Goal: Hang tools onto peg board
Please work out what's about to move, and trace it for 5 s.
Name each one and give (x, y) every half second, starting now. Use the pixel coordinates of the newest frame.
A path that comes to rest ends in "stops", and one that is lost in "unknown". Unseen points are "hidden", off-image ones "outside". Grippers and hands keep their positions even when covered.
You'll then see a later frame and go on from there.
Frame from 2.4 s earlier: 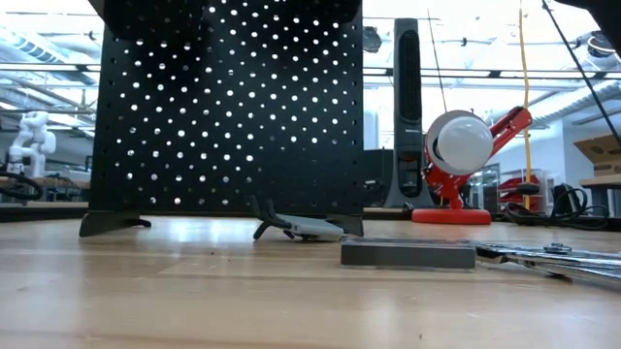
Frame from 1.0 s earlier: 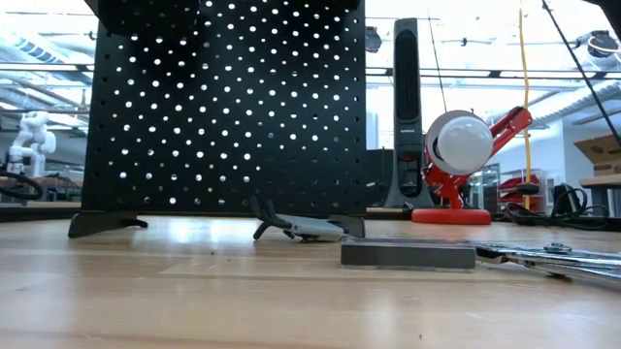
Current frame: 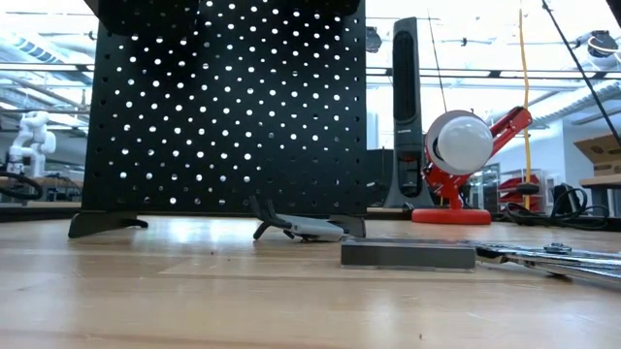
black pegboard with bins: (227, 95) (230, 95) (230, 97) (224, 97) (218, 97) (215, 97) stops

